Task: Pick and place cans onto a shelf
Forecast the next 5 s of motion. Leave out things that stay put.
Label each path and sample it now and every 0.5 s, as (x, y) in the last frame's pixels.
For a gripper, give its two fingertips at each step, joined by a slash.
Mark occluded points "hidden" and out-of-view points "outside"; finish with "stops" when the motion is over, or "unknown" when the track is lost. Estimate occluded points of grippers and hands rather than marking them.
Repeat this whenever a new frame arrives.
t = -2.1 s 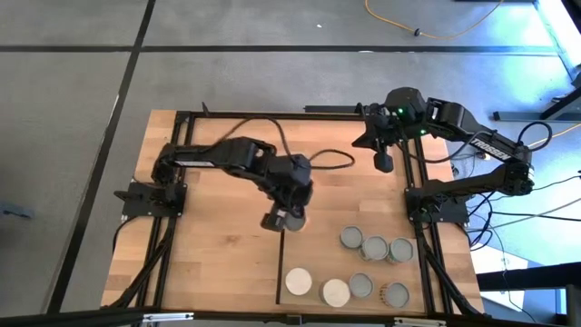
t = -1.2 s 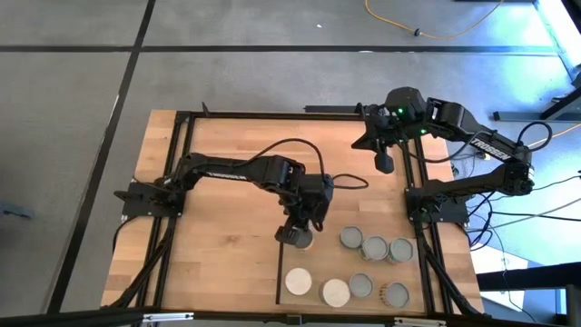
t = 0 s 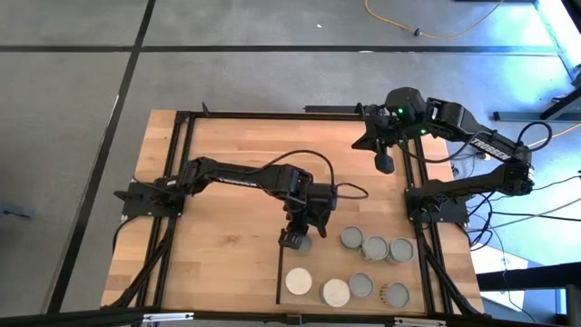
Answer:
silver-topped can: (350, 237) (350, 237) (350, 237) (350, 237) (349, 240) (344, 245) stops
robot's left gripper: (305, 233)/(304, 236) (304, 224)/(303, 227) (293, 190)/(293, 191) (274, 171)/(274, 171) (266, 168)/(266, 168) (265, 169)/(265, 169) (258, 167)/(258, 167) (230, 151)/(230, 151) (201, 137)/(201, 137) (203, 148)/(203, 148) (199, 154)/(199, 154)
robot's right gripper: (352, 148)/(352, 147) (355, 157)/(355, 156) (361, 175)/(361, 175) (360, 205)/(360, 205) (358, 228)/(358, 228) (351, 239)/(351, 238) (346, 222)/(346, 222) (348, 184)/(348, 184) (363, 166)/(363, 166) (358, 166)/(358, 165) (346, 168)/(346, 168)

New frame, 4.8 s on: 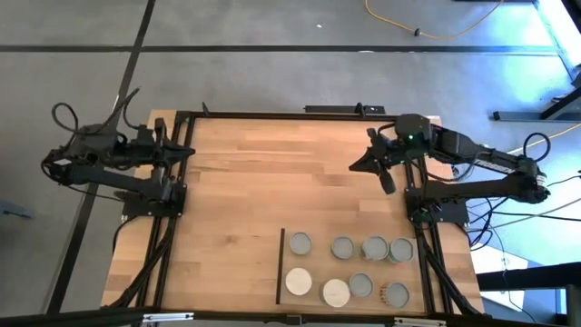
robot's left gripper: (198, 151)/(198, 151) (206, 157)/(206, 157) (218, 167)/(218, 167) (225, 176)/(225, 176) (229, 184)/(229, 184) (228, 189)/(228, 189) (228, 192)/(228, 192) (228, 187)/(228, 187) (228, 192)/(228, 192) stops
robot's right gripper: (349, 169)/(349, 169) (342, 166)/(342, 166) (341, 171)/(341, 171) (341, 173)/(341, 173) (343, 179)/(343, 179) (348, 186)/(347, 186) (349, 186)/(349, 186) (349, 183)/(349, 182) (349, 183)/(349, 182) (352, 183)/(352, 182) (367, 177)/(367, 176)

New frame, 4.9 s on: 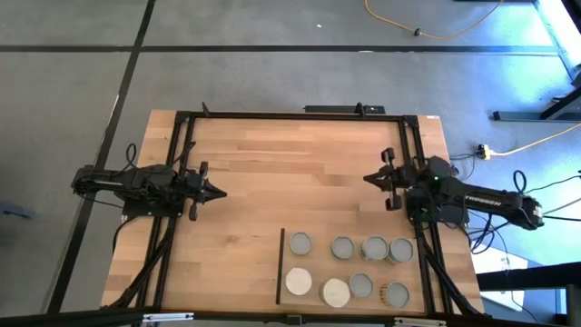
robot's right gripper: (362, 179)/(362, 178) (381, 174)/(381, 173) (380, 175)/(380, 173) (371, 179)/(371, 177) (366, 175)/(366, 174) stops

